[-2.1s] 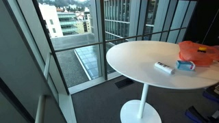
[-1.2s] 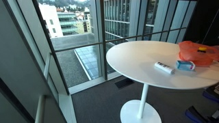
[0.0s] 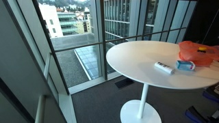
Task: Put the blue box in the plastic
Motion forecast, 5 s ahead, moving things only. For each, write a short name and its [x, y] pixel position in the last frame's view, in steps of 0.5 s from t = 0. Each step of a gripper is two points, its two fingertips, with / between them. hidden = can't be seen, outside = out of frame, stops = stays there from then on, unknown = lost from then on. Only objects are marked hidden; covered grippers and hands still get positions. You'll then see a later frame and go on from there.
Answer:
gripper: outside outside [218, 33]/[213, 35] [204, 42]/[201, 45] [200, 42]/[200, 47] [200, 42]/[200, 46] [194, 44]/[195, 49] [186, 49]/[186, 54] [182, 55]/[183, 60] [180, 59]/[182, 64] [179, 62]/[180, 66]

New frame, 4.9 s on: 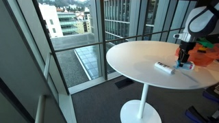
blue box: [185, 65] [184, 63] [185, 57] [190, 53] [195, 49] [198, 47] [196, 46] [193, 48] [191, 50] [185, 52] [182, 53]
orange plastic bag: [198, 55] [197, 55] [198, 55] [198, 54] [198, 54] [197, 53] [198, 53] [197, 53] [197, 53] [195, 53] [194, 53]
gripper: [179, 62]/[180, 66] [178, 61]/[179, 65] [178, 56]/[179, 59] [183, 49]/[184, 52] [189, 47]/[189, 50] [192, 45]/[192, 48] [191, 44]/[190, 47] [187, 46]/[186, 49] [185, 48]/[184, 52] [186, 46]/[185, 51] [186, 44]/[187, 48]

